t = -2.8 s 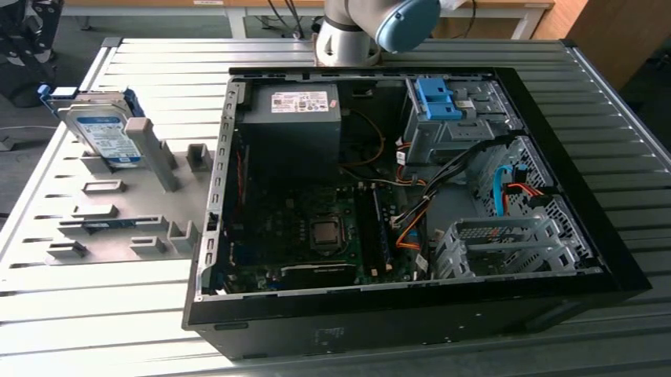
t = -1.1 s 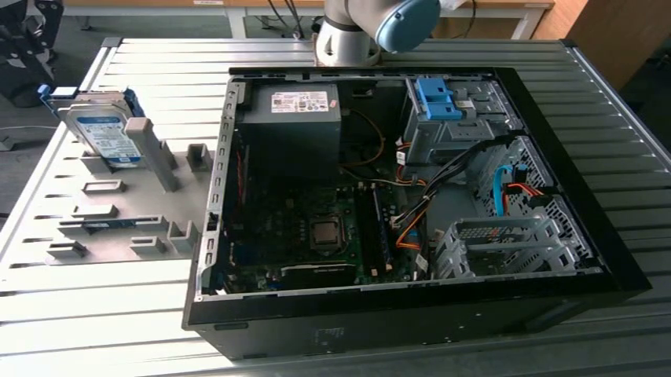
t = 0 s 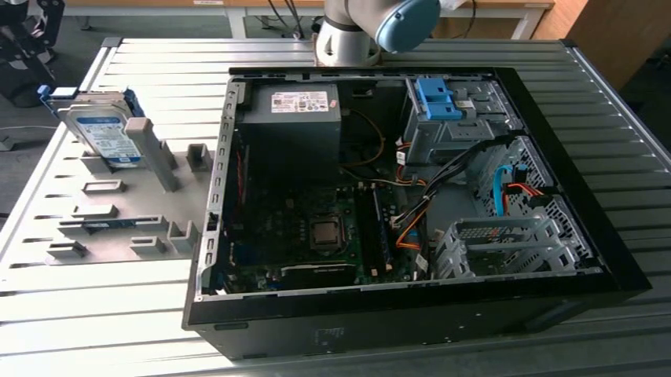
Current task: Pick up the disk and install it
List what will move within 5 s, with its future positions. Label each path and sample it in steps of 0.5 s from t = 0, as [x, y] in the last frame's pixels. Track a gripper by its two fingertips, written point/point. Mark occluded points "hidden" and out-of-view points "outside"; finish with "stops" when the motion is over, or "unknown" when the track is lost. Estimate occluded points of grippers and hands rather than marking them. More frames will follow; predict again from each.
black two-finger gripper: [55, 85]/[58, 71] [55, 86]/[58, 71] [55, 87]/[58, 70] [55, 88]/[59, 69] [55, 88]/[59, 69] [54, 88]/[61, 71] [52, 89]/[62, 75] [51, 91]/[69, 72] [50, 94]/[72, 72] stops

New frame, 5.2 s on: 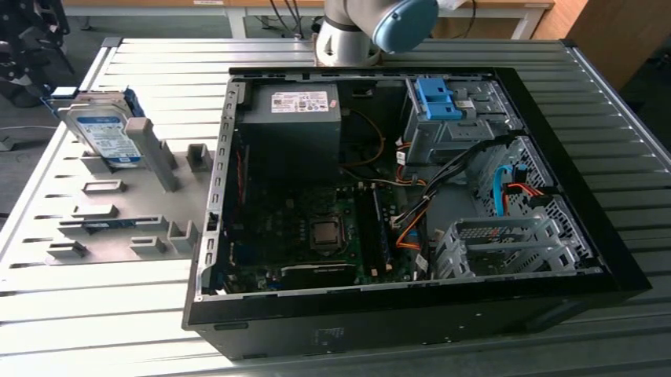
black two-finger gripper: [51, 99]/[74, 74] [52, 102]/[74, 76] [54, 104]/[76, 80] [57, 107]/[77, 84] [60, 108]/[77, 86] [62, 110]/[78, 89] [64, 111]/[79, 91] [64, 112]/[79, 93] [65, 113]/[79, 94] stops

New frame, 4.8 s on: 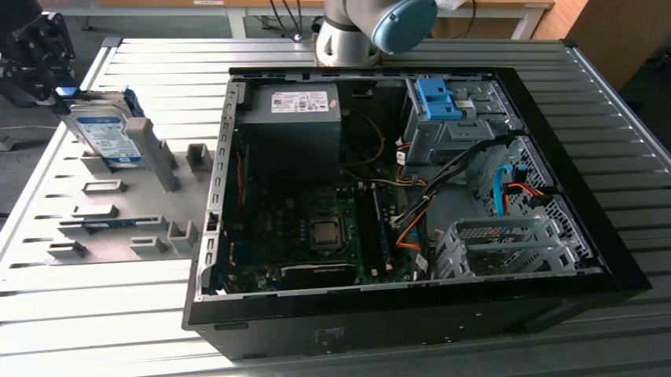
black two-finger gripper: [67, 115]/[80, 96] [70, 118]/[81, 99] [72, 121]/[82, 102] [74, 124]/[83, 105] stops

